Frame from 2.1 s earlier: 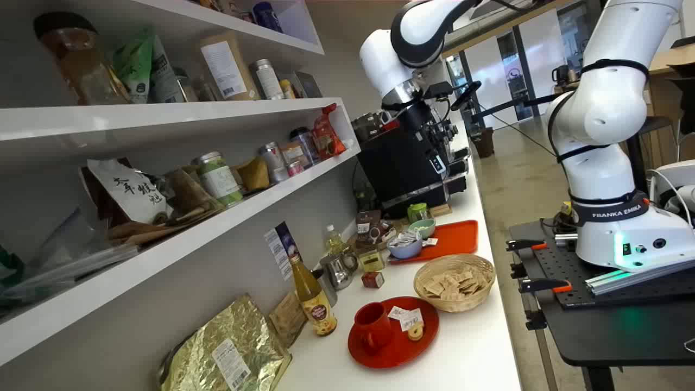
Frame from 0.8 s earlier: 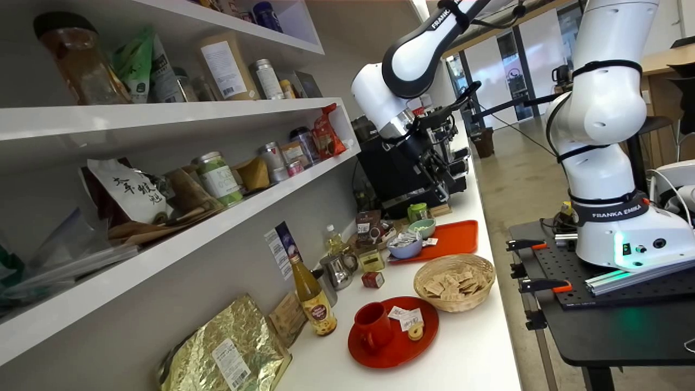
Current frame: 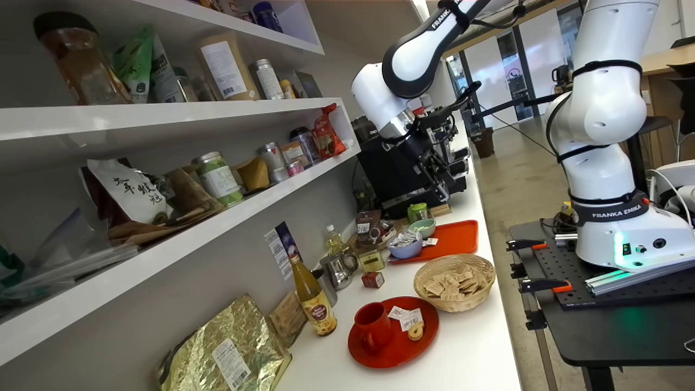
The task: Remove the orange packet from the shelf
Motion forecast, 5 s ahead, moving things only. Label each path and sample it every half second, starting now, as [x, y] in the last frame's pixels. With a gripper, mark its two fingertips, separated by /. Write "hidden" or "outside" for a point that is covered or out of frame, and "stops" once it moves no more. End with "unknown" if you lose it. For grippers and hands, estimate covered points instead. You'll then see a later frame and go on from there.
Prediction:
gripper: [451, 186]/[445, 200] [451, 186]/[445, 200] [449, 187]/[441, 201] [422, 183]/[411, 199] [396, 164]/[384, 181] [383, 141]/[368, 156] [376, 126]/[360, 140] [364, 123]/[349, 137] [352, 123]/[338, 137] [349, 118]/[336, 131] [343, 123]/[332, 135]

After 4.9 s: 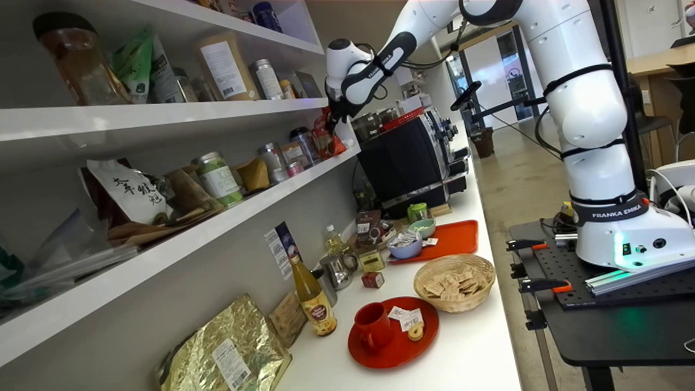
orange Tim Hortons packet: [327, 133] [327, 133] [327, 133] [324, 134] [328, 130] [341, 128] [344, 150] [342, 215] [340, 302] [326, 374] [313, 386]
gripper: [344, 122]/[332, 135] [336, 128]/[326, 139] [330, 134]/[325, 141] [326, 139]/[326, 139] [331, 136]/[331, 137] [345, 134]/[344, 134] [350, 158]/[350, 159] [347, 220]/[347, 220] [351, 308]/[351, 309] [342, 384]/[342, 384] outside

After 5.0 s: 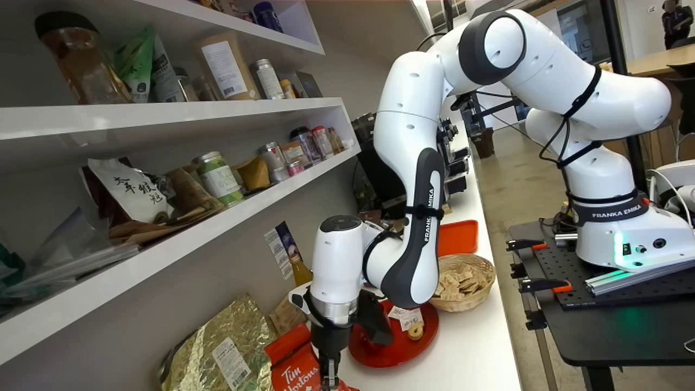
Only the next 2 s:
orange Tim Hortons packet: [313, 386] [320, 389] [332, 385] [357, 371] [357, 371]
gripper: outside outside outside [383, 323]/[398, 346] [400, 245]/[413, 258]

